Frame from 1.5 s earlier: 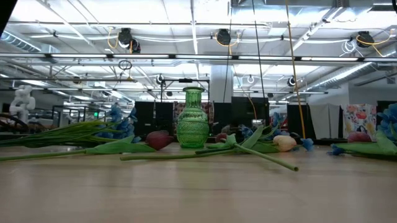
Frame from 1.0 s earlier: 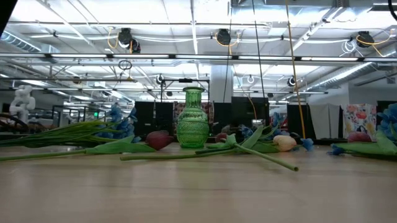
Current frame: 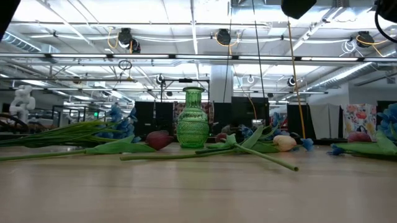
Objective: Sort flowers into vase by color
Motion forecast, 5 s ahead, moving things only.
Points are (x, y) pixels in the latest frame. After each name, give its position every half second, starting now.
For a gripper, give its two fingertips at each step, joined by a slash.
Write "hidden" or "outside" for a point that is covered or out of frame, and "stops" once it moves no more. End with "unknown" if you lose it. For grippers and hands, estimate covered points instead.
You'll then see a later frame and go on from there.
robot's left gripper: outside outside outside outside (252, 16)/(267, 11) (216, 41)/(227, 47) (210, 114)/(220, 125) (186, 132)/(192, 146) (200, 126)/(208, 131) (246, 57)/(261, 48) (211, 101)/(224, 99)
robot's right gripper: outside outside outside outside (294, 12)/(293, 19) (277, 31)/(276, 38) (265, 63)/(265, 65) (267, 65)/(265, 67) stops

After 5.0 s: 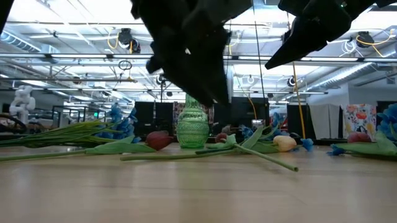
peach tulip: (225, 151) (225, 151) (230, 151) (235, 151) (241, 152) (243, 88) (244, 59) (242, 23) hidden hidden hidden
dark pink tulip: (244, 149) (244, 149) (247, 149) (249, 149) (252, 150) (236, 106) (224, 97) (214, 101) (200, 144) (197, 154) (197, 154)
robot's left gripper: (211, 101)/(224, 99) (193, 121)/(204, 123) (176, 144)/(185, 147) (177, 159)/(182, 160) (180, 158)/(180, 158) (177, 77)/(177, 77) (167, 51)/(167, 51) (155, 16)/(155, 16) outside outside outside
robot's right gripper: (268, 65)/(266, 67) (269, 65)/(266, 67) (272, 70)/(269, 72) (273, 70)/(270, 72) (273, 70)/(270, 72) (273, 71)/(270, 73) (264, 46)/(264, 52) (269, 36)/(266, 44) (269, 37)/(266, 44) (257, 3)/(253, 16) outside

